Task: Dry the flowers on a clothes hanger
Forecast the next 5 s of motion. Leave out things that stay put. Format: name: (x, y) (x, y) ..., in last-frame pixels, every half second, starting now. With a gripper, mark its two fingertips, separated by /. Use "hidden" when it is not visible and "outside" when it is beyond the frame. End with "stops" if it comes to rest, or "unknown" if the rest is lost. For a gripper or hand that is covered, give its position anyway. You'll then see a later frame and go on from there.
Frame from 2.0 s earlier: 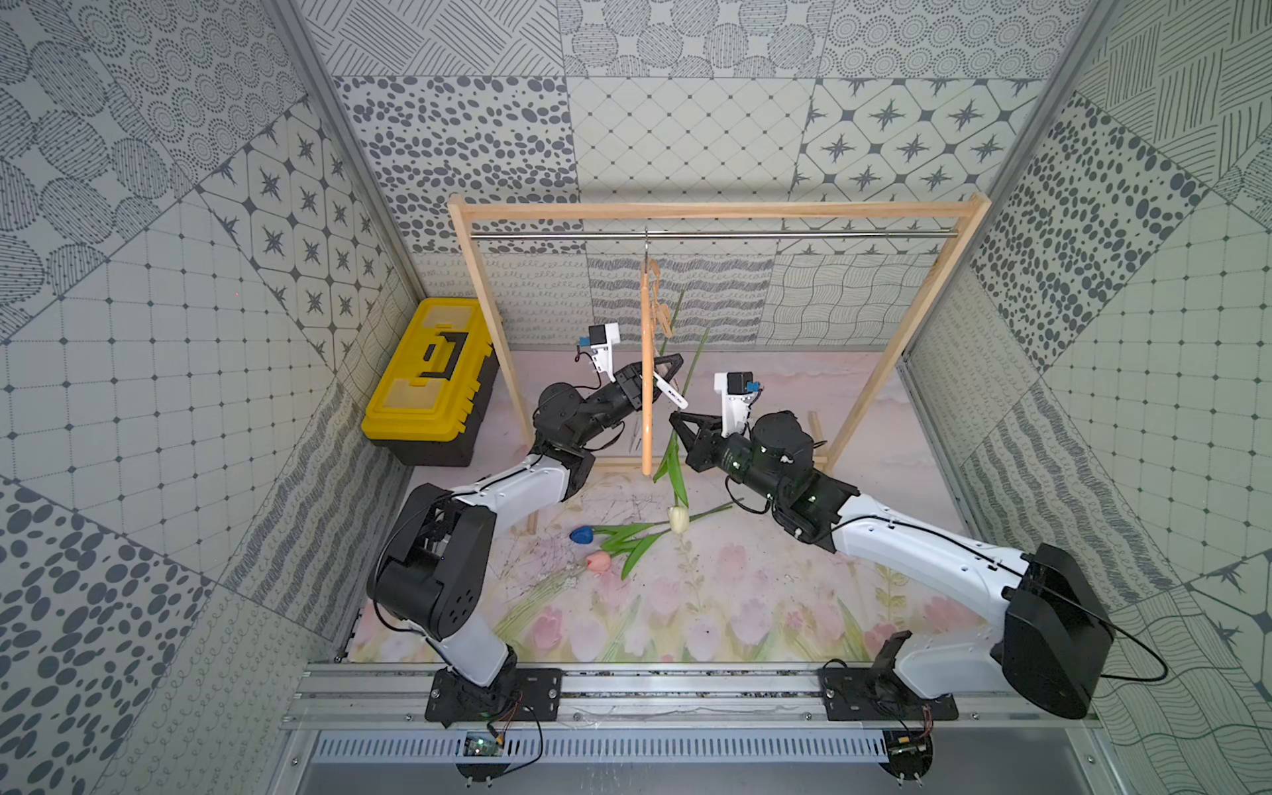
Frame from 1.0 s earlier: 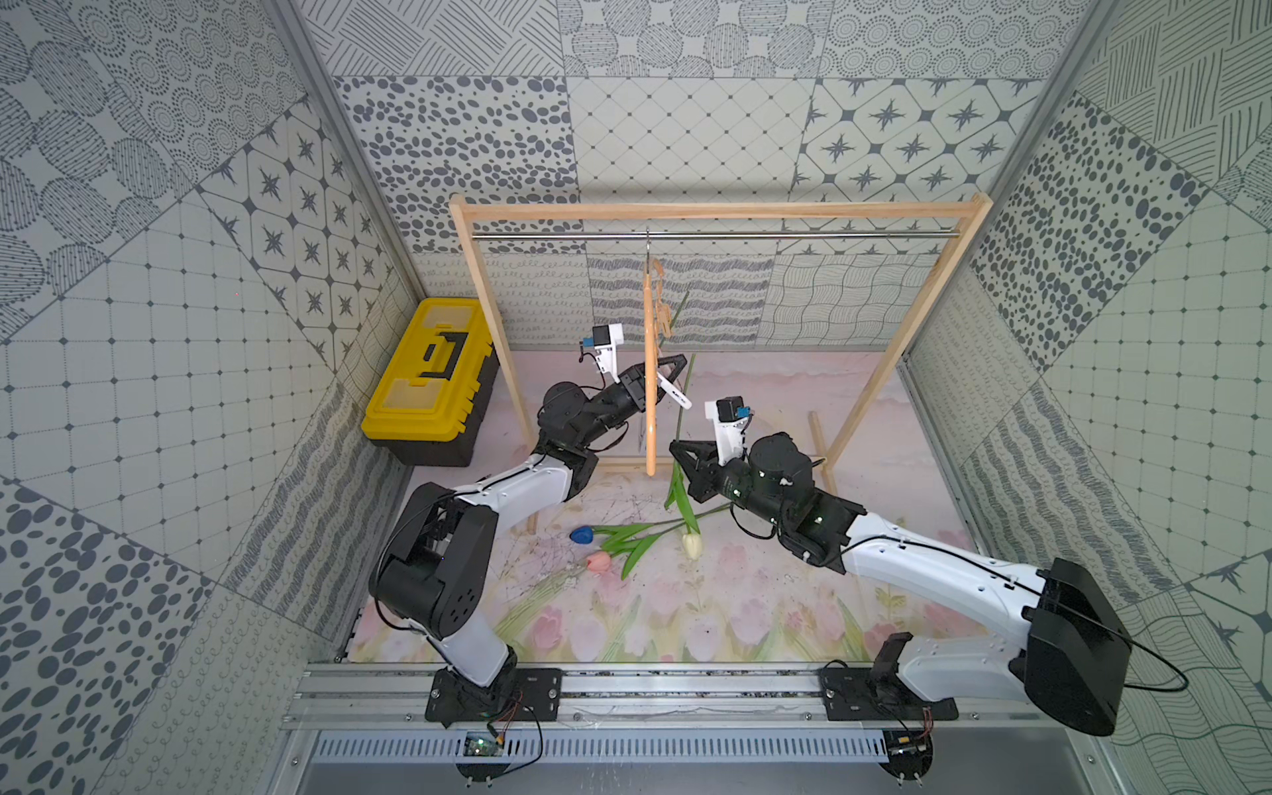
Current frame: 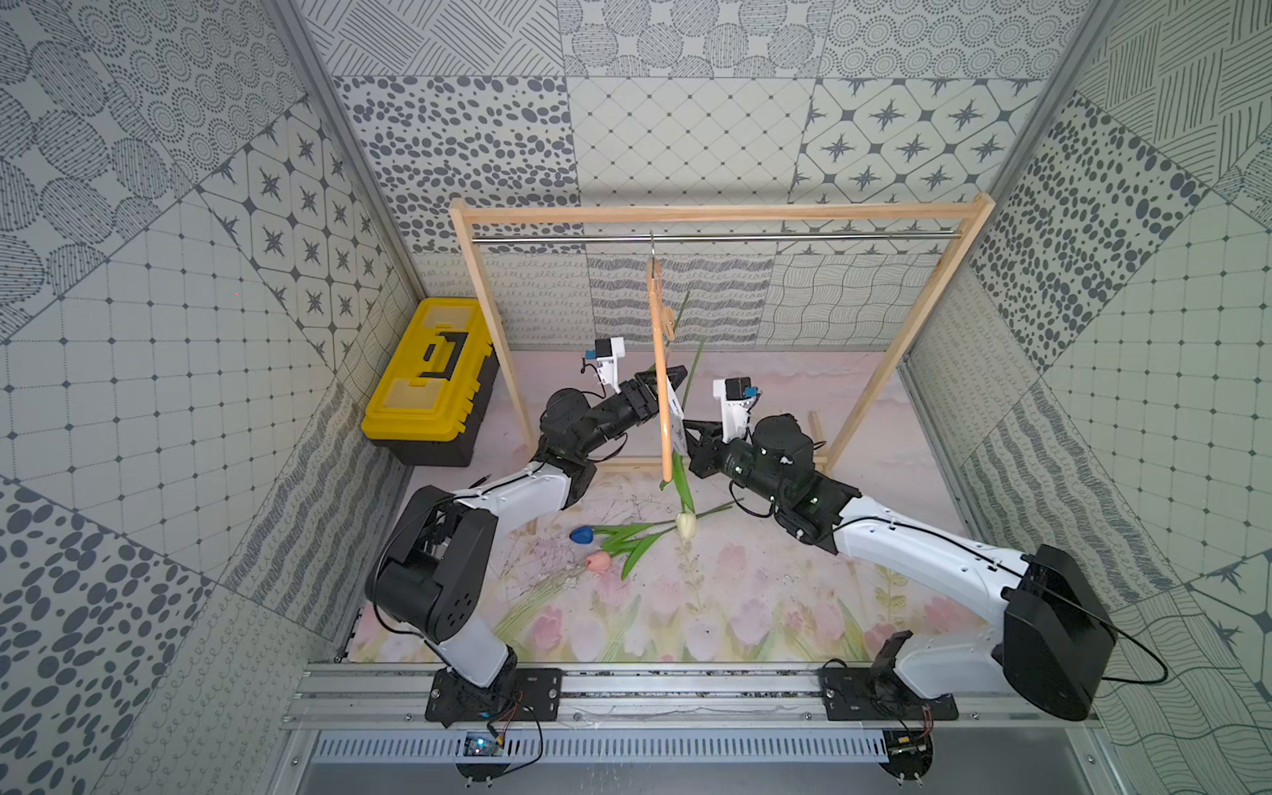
peach clip hanger: (662, 366) (661, 364) (652, 366) (629, 362) (637, 362) (641, 364) (651, 357) stops
white tulip: (686, 457) (688, 456) (688, 457) (689, 459) (690, 473) (676, 524) (665, 498) (674, 481) (681, 476) stops
orange tulip: (668, 344) (625, 354) (606, 362) (591, 358) (590, 359) (596, 358) (605, 359) (601, 358) (595, 375) (591, 383) (588, 390)
robot's left gripper: (680, 379)/(686, 372) (646, 378)/(675, 375) (610, 383)/(653, 387) (619, 376)/(623, 376) (610, 397)/(641, 391) (625, 401)/(653, 390) (628, 412)/(661, 391) (610, 410)/(649, 393) (598, 369)/(635, 374) (609, 370)/(632, 376) (625, 365)/(640, 370)
robot's right gripper: (674, 424)/(676, 423) (685, 424)/(687, 423) (676, 420)/(678, 419) (675, 425)/(677, 424) (682, 441)/(684, 440) (658, 504)/(660, 502) (649, 466)/(650, 465) (664, 444)/(666, 444) (671, 440)/(672, 440) stops

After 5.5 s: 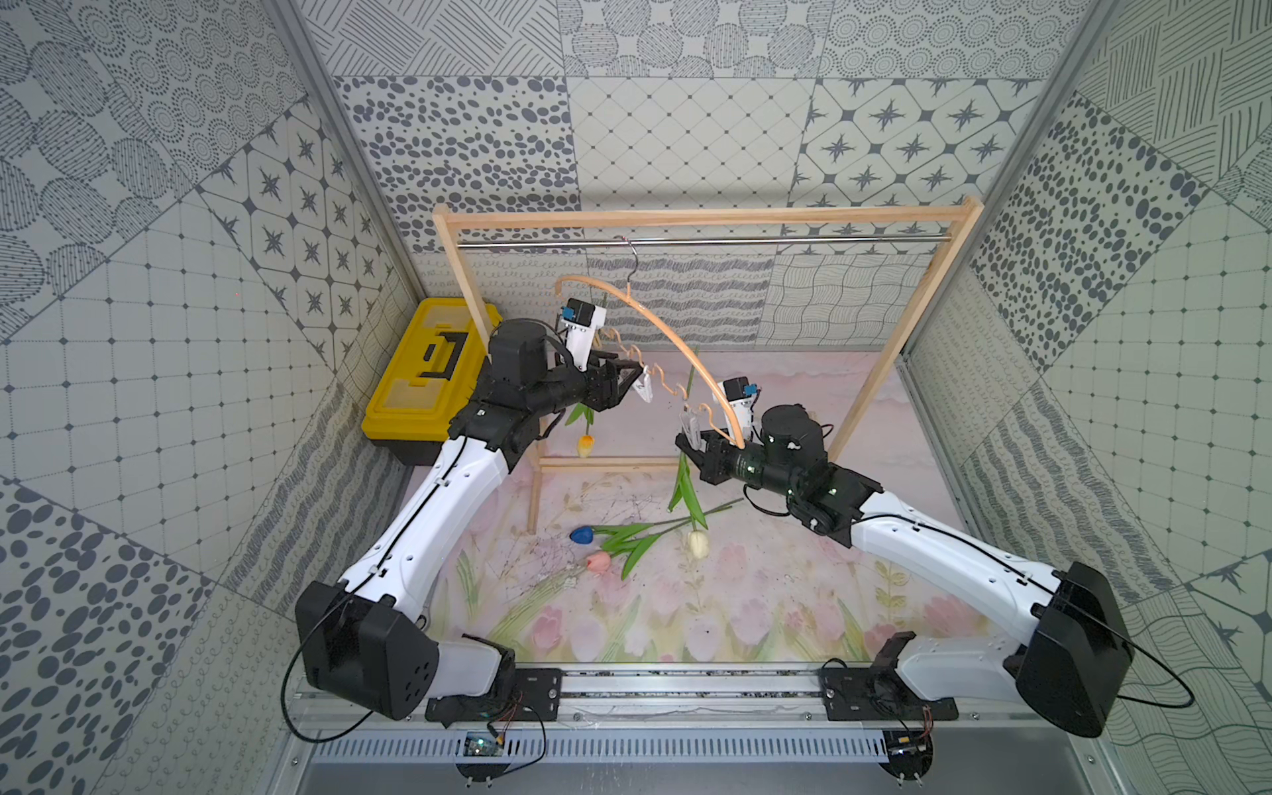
white tulip: (688, 475) (689, 475) (691, 475) (692, 469) (688, 458) (694, 452) (701, 446) stops
orange tulip: (584, 396) (591, 386) (598, 376) (605, 378) (621, 381) (626, 372) (644, 376) (644, 382) (653, 370) (641, 376) (660, 372)
robot's left gripper: (619, 358)/(641, 367) (615, 355)/(632, 362) (622, 362)/(637, 368) (633, 368)/(642, 370) (659, 369)/(665, 369) (671, 366)/(674, 365) (684, 364)/(685, 363) stops
robot's right gripper: (677, 439)/(679, 439) (680, 439)/(681, 439) (679, 440)/(681, 439) (685, 434)/(687, 433) (679, 420)/(680, 420) (692, 408)/(693, 409) stops

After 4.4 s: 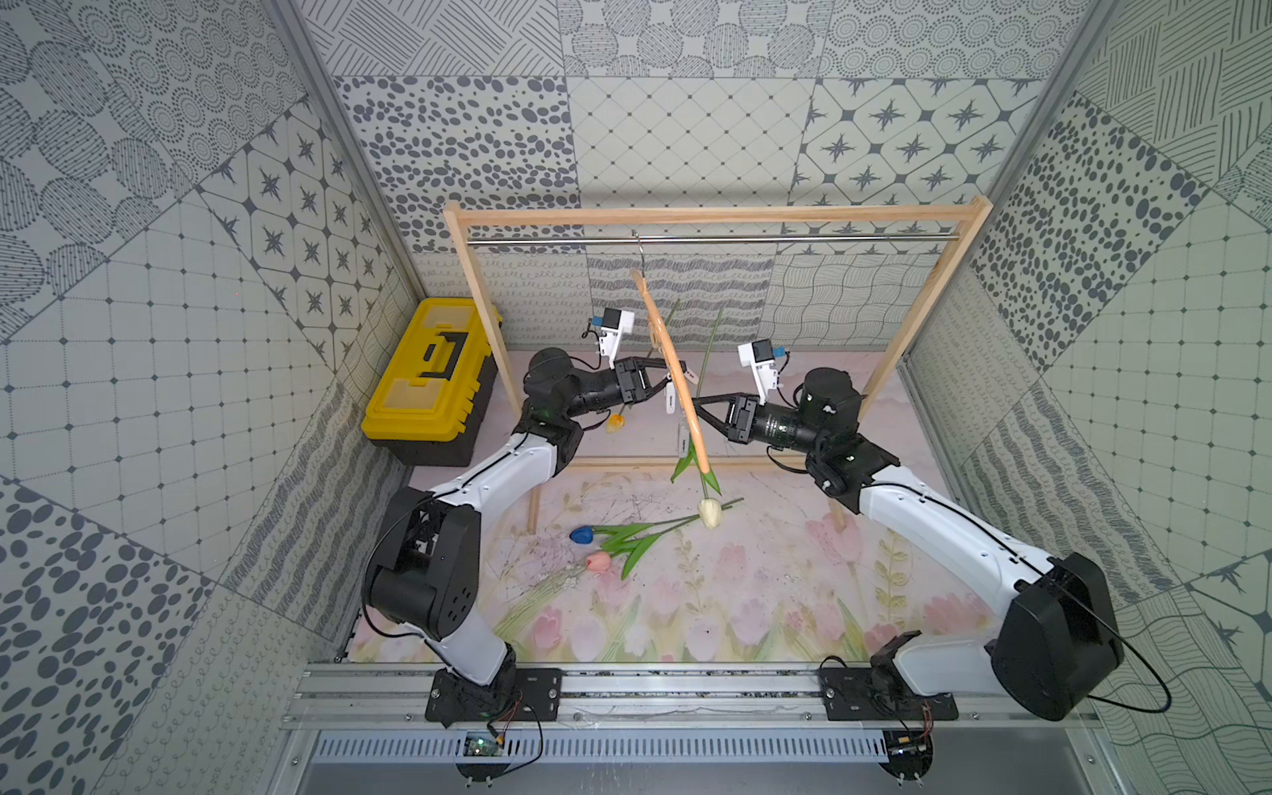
wooden clothes rack: (718, 336) (718, 336) (718, 336) (718, 336) (716, 336) (715, 336) (699, 341) stops
peach clip hanger: (672, 366) (670, 368) (670, 368) (670, 368) (669, 370) (653, 372) (624, 376) (613, 380) (613, 383) (617, 383) (627, 370)
white tulip: (698, 441) (701, 440) (697, 441) (696, 444) (684, 436) (651, 413) (627, 393) (620, 396) (619, 414) (623, 426) (636, 397)
orange tulip: (634, 378) (661, 372) (655, 372) (644, 377) (654, 377) (640, 384) (620, 371) (619, 371) (627, 386) (634, 393) (651, 350)
robot's left gripper: (685, 370)/(686, 368) (685, 371)/(686, 370) (684, 372)/(686, 371) (684, 372)/(686, 371) (680, 376)/(684, 373) (650, 375)/(665, 373) (588, 409)/(608, 406) (593, 420)/(617, 415) (580, 435)/(620, 433) (547, 436)/(600, 426) (547, 434)/(586, 423)
robot's right gripper: (692, 403)/(693, 403) (693, 405)/(694, 405) (687, 408)/(688, 408) (682, 412)/(683, 412) (683, 417)/(684, 417) (694, 423)/(707, 423) (738, 467)/(752, 468) (746, 484)/(760, 486) stops

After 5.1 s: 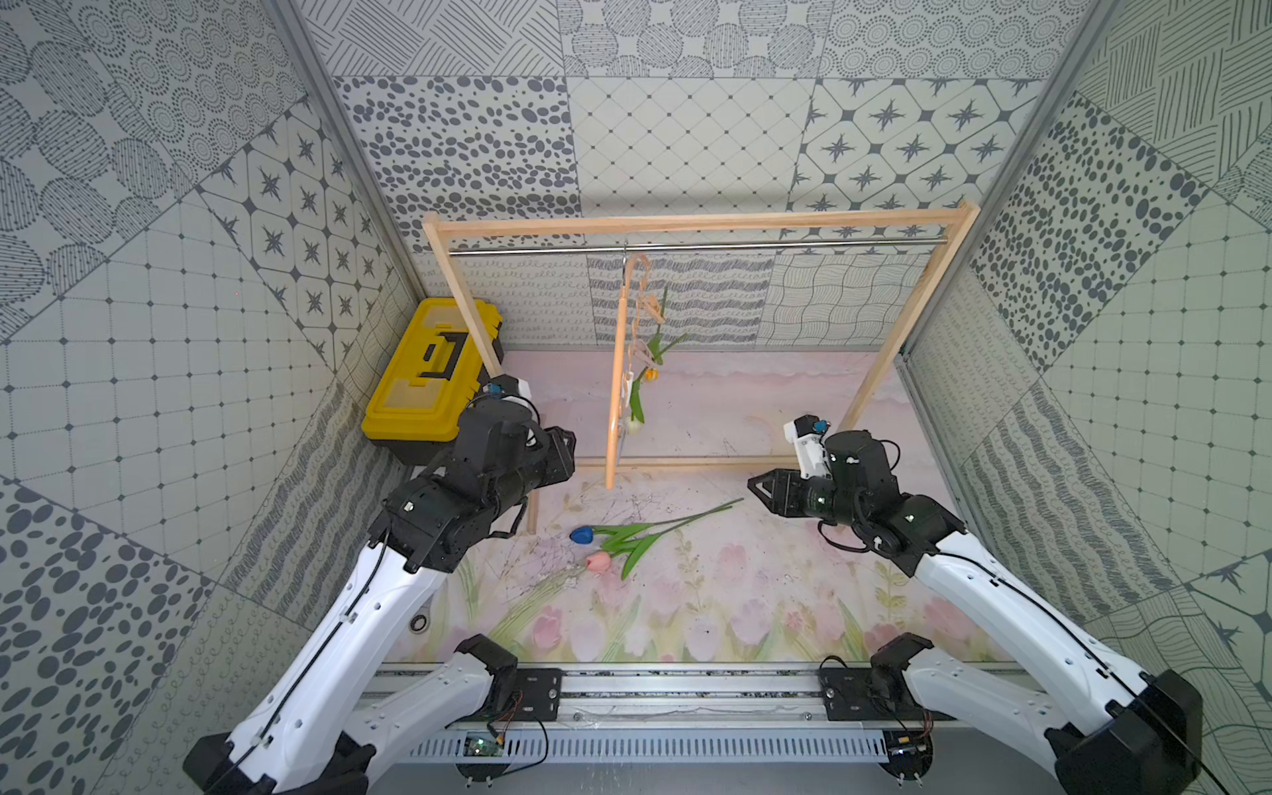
white tulip: (638, 392) (624, 419) (626, 404) (620, 419) (634, 408) stops
orange tulip: (656, 342) (650, 354) (658, 350) (652, 390) (670, 361) (668, 362) (671, 360) (667, 374) (667, 383) stops
blue tulip: (632, 529) (632, 529) (632, 529) (633, 529) (634, 529) (635, 527) (638, 523) (639, 528) (640, 532) (652, 528) (718, 521)
robot's left gripper: (549, 444)/(573, 437) (584, 535)/(599, 533) (629, 524)/(650, 525) (653, 512)/(672, 520) (645, 512)/(666, 524) (663, 507)/(672, 513) (662, 506)/(677, 519) (662, 506)/(666, 509) (665, 511)/(666, 511) (673, 495)/(674, 496) (724, 478)/(724, 478)

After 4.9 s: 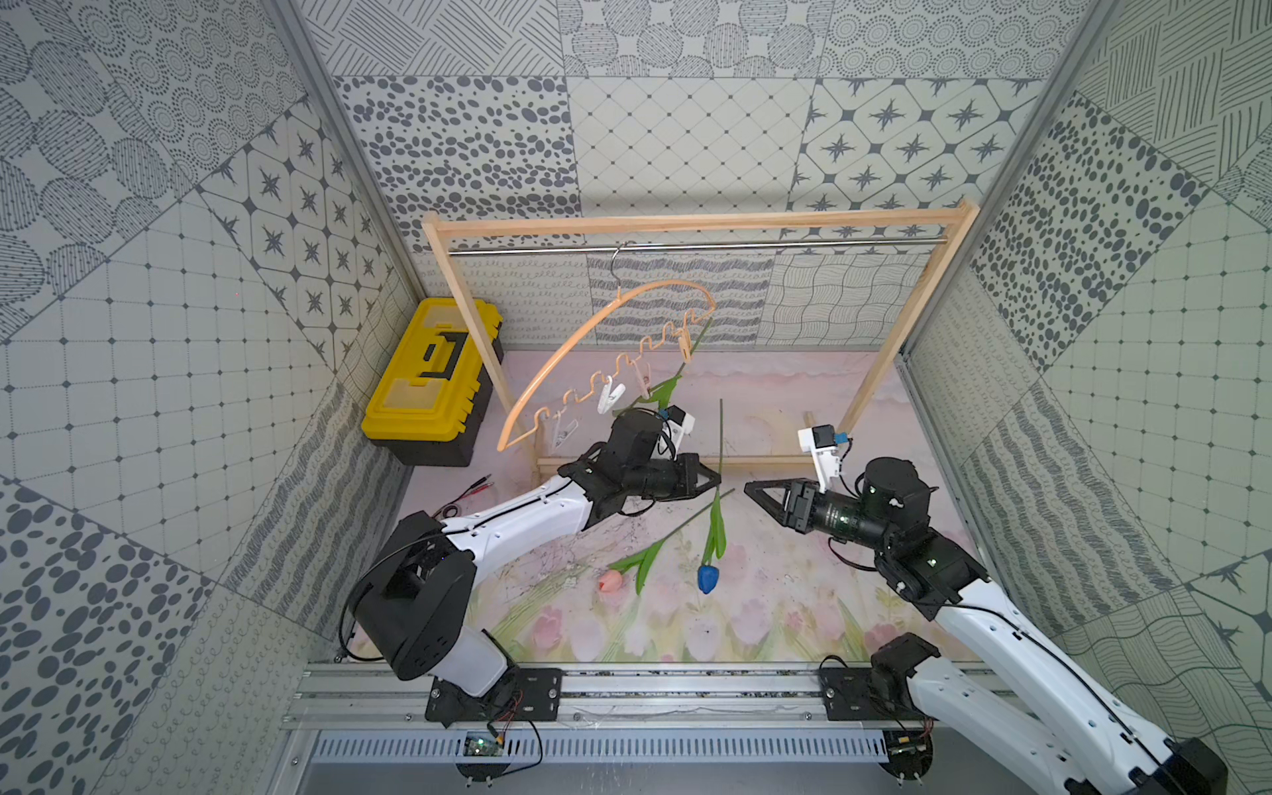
peach clip hanger: (608, 358) (608, 356) (611, 353) (614, 351) (609, 350) (612, 352) (610, 352) (612, 351) (618, 348) (638, 348) (632, 372)
white tulip: (642, 409) (638, 415) (635, 415) (638, 416) (626, 416) (638, 417) (631, 414) (634, 425) (638, 435) (662, 401) (634, 431)
orange tulip: (670, 384) (672, 390) (678, 390) (682, 391) (682, 390) (685, 393) (674, 390) (686, 406) (696, 413) (698, 364) (670, 372)
blue tulip: (715, 521) (735, 522) (745, 526) (748, 529) (751, 518) (734, 532) (718, 552) (696, 543) (680, 525) (696, 495) (696, 497)
robot's left gripper: (719, 480)/(720, 480) (746, 470)/(746, 470) (750, 482)/(750, 481) (748, 487)/(748, 487) (712, 509)/(720, 505) (595, 523)/(613, 511) (510, 530)/(530, 511) (512, 472)/(536, 458) (532, 469)/(555, 459) (505, 492)/(534, 475) (557, 439)/(580, 428)
robot's right gripper: (745, 489)/(752, 488) (742, 491)/(750, 491) (742, 474)/(748, 475) (743, 471)/(744, 471) (747, 464)/(748, 464) (723, 475)/(723, 475) (708, 500)/(709, 500) (672, 496)/(673, 495) (662, 470)/(663, 469) (685, 441)/(686, 441) (683, 441)/(684, 441)

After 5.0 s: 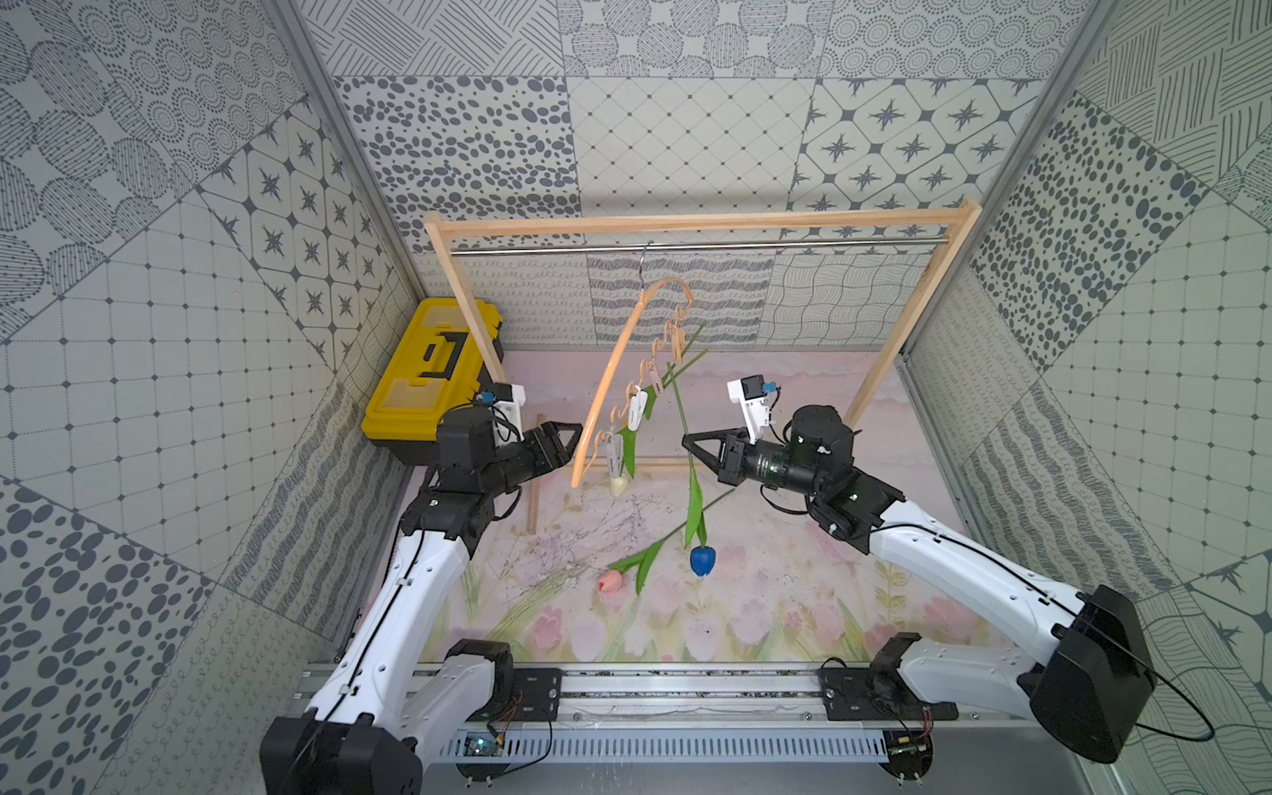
peach clip hanger: (632, 372) (654, 370) (663, 371) stops
white tulip: (634, 431) (644, 403) (626, 420) (643, 408) (639, 428) (643, 417) (647, 410) (650, 411) (646, 418) stops
orange tulip: (670, 372) (668, 362) (629, 378) (609, 375) (614, 370) (631, 364) (639, 363) (643, 365) (642, 376) stops
robot's left gripper: (557, 439)/(580, 428) (607, 400)/(618, 397) (650, 411)/(660, 418) (656, 401)/(669, 413) (654, 391)/(671, 404) (660, 388)/(673, 399) (666, 389)/(674, 396) (672, 392)/(677, 395) (679, 394)/(682, 396) stops

